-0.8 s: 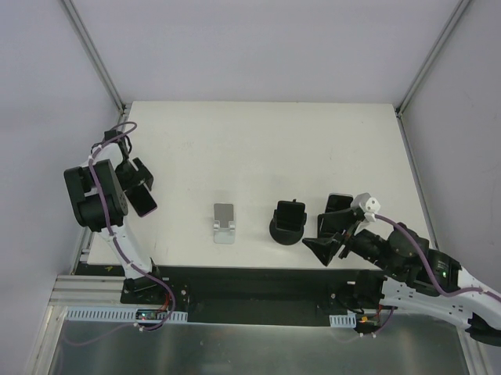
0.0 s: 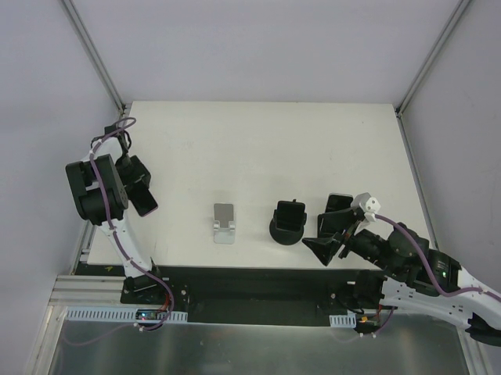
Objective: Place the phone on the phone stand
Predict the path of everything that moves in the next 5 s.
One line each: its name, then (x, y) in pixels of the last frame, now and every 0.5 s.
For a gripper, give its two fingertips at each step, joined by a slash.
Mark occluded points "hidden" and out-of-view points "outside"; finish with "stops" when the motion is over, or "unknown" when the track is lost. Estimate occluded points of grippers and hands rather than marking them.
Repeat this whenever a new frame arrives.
black smartphone: (142, 200) (150, 200) (155, 199) (156, 199) (158, 199) (164, 198) (171, 191) (199, 194) (211, 202) hidden hidden
robot's left gripper: (130, 197)/(147, 187) (141, 196)/(158, 187) (144, 197)/(165, 186) (146, 196)/(163, 188) (146, 197)/(162, 188) (153, 191)/(170, 183) (155, 177)/(175, 170) (190, 181)/(211, 181) (198, 189)/(219, 188) (207, 195)/(228, 194) (213, 195)/(233, 194)
robot's right gripper: (303, 238)/(322, 215) (303, 238)/(322, 215) (303, 238)/(322, 215) (303, 238)/(322, 215) (301, 235)/(321, 213) (299, 230)/(321, 210) (302, 225)/(325, 206) (304, 220)/(328, 203) stops

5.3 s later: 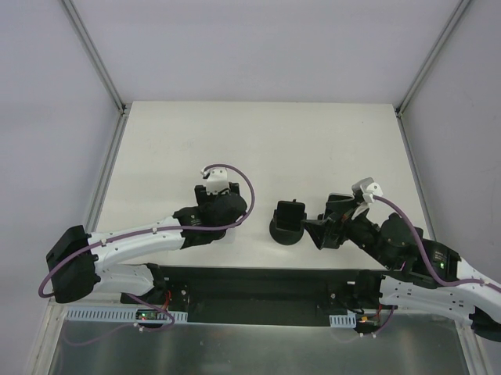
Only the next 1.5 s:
robot's left gripper: (213, 197)/(233, 196) (213, 198)/(234, 197) (215, 200)/(235, 200) (215, 206)/(241, 209)

